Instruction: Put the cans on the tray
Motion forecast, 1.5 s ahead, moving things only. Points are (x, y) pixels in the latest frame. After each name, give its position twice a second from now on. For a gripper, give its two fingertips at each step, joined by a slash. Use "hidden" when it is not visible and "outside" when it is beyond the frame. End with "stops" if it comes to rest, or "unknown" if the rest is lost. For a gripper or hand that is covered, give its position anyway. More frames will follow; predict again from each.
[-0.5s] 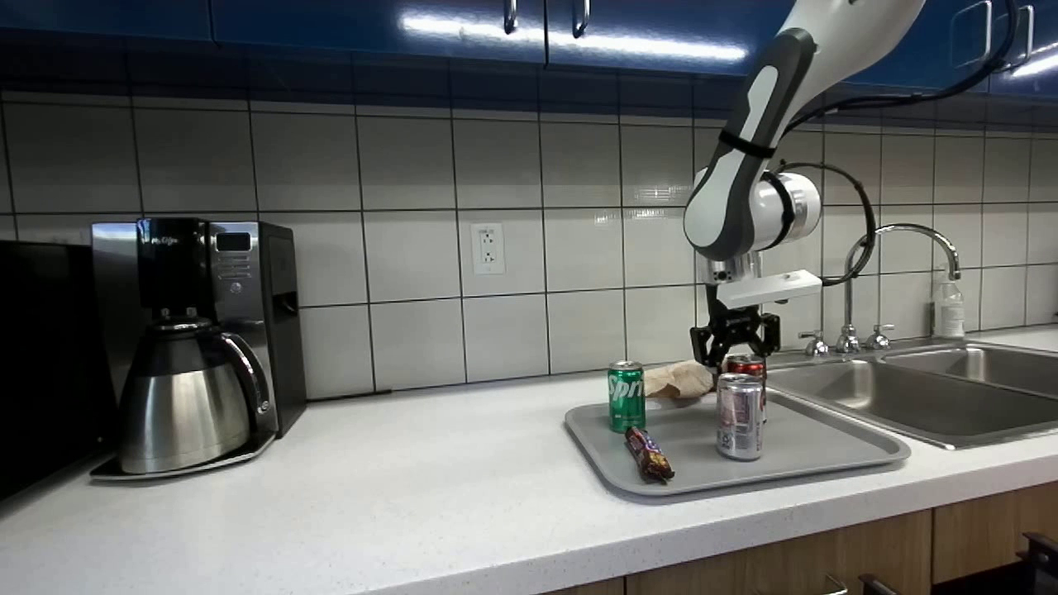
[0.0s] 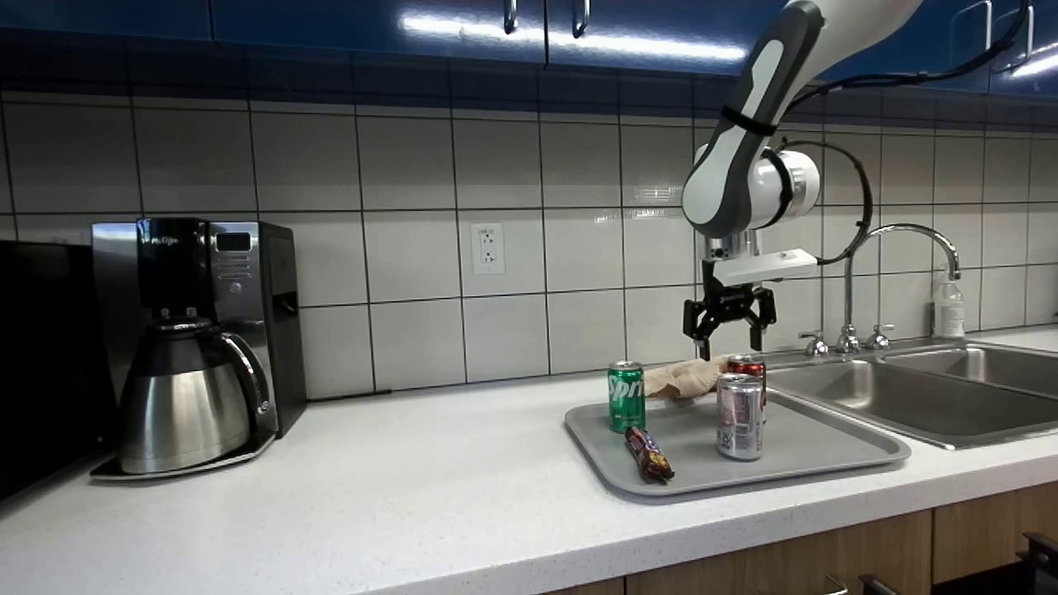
gripper: (754, 350)/(709, 360) (758, 317)/(712, 327) (783, 307)/(734, 317) (818, 306)/(764, 316)

